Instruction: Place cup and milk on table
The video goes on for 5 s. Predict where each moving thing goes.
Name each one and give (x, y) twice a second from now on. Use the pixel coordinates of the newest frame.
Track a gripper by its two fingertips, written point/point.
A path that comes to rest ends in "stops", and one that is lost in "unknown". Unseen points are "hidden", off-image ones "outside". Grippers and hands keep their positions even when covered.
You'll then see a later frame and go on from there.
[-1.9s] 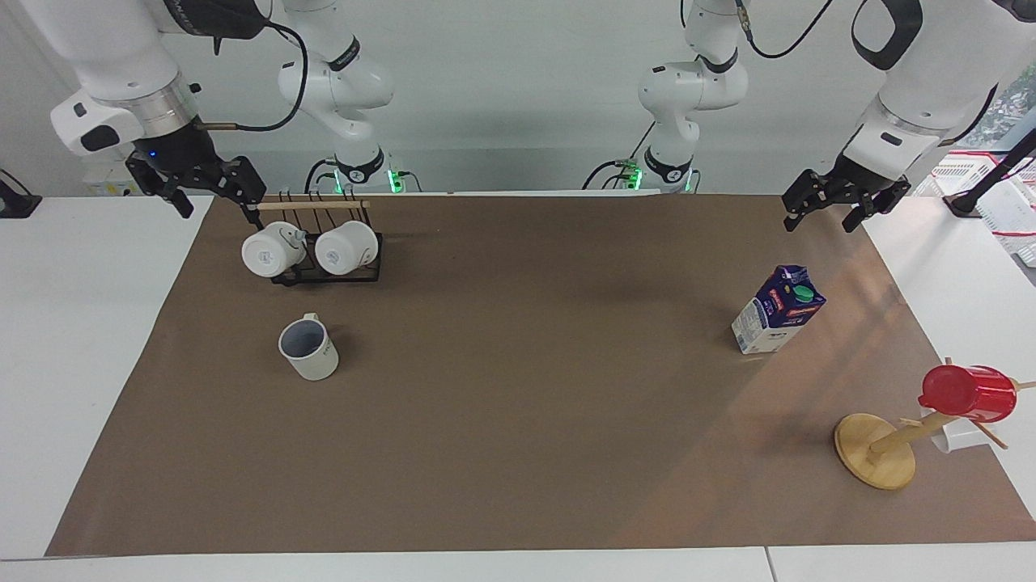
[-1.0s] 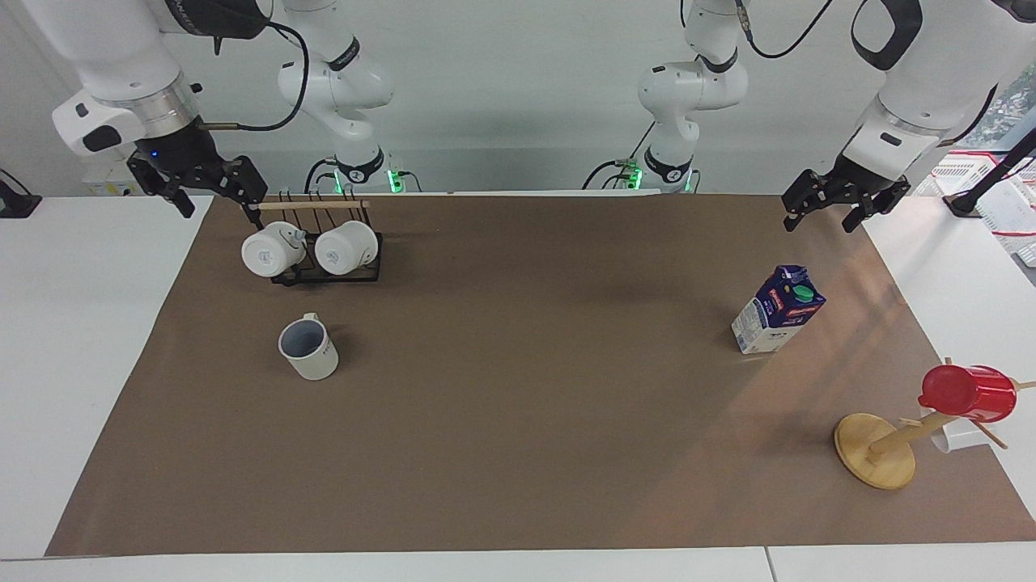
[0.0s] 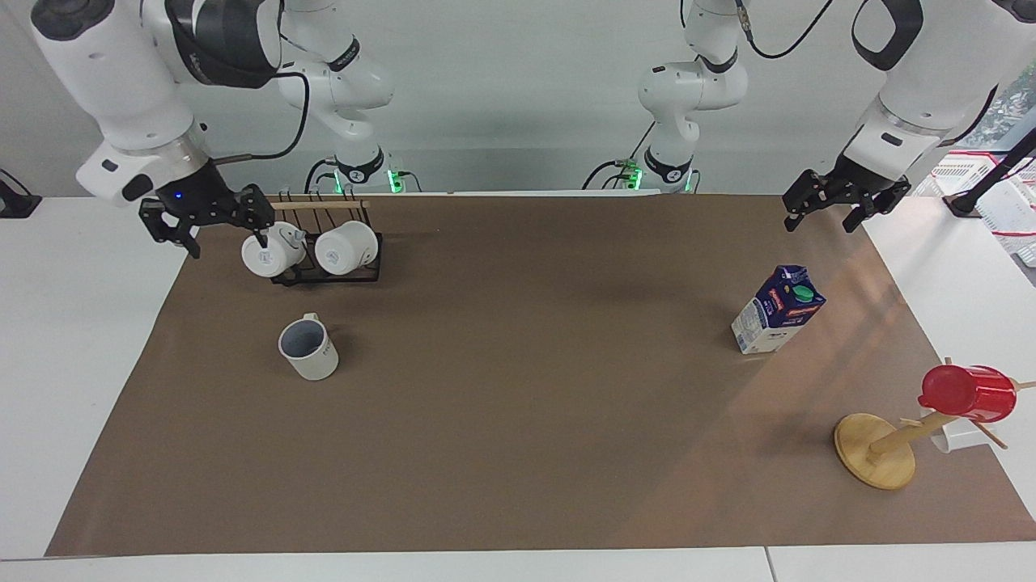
white mug with dark interior: (308, 348) (308, 348) (308, 348) (308, 348) (309, 348) (337, 340) (414, 335) (477, 331) stops
blue and white milk carton: (777, 312) (777, 312) (777, 312) (777, 312) (777, 312) (777, 312) (777, 312) (777, 312) (784, 309) (799, 296) (756, 296)
robot's left gripper: (793, 228)/(847, 228) (793, 228)/(848, 228) (794, 228)/(848, 228) (792, 241)/(845, 241) (787, 269)/(836, 267) (778, 290)/(824, 286) (779, 291)/(825, 287) (779, 297)/(822, 290) (792, 300)/(810, 296) (818, 269)/(838, 266) (763, 272)/(785, 270)
robot's right gripper: (200, 254)/(262, 245) (223, 340)/(279, 323) (251, 354)/(301, 337) (267, 361)/(300, 349) (289, 358)/(291, 357) (308, 349)/(310, 349) (419, 340)/(421, 340) (459, 333)/(460, 333) (461, 334)/(463, 334) (444, 337)/(473, 334) (340, 290)/(395, 294)

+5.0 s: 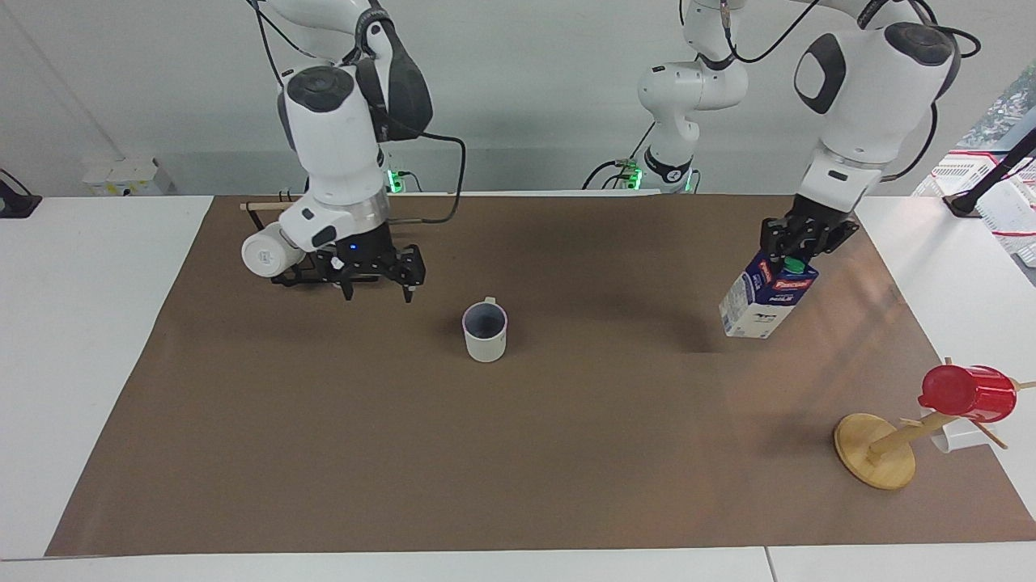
blue and white milk carton: (767, 294) (645, 309) (590, 317) (554, 322) (543, 321) stops
robot's left gripper: (774, 271)/(795, 269) (642, 285)/(663, 280) (571, 306)/(591, 301) (538, 305)/(559, 301) (532, 305)/(553, 302) (526, 304)/(552, 300) (521, 290)/(572, 282) (630, 283)/(683, 273) (763, 271)/(817, 265) (804, 232)/(859, 228) (801, 228)/(854, 224)
robot's right gripper: (351, 296)/(406, 298) (244, 237)/(299, 245) (191, 210)/(248, 218) (182, 192)/(243, 199) (192, 197)/(254, 203) (202, 201)/(266, 205) stops

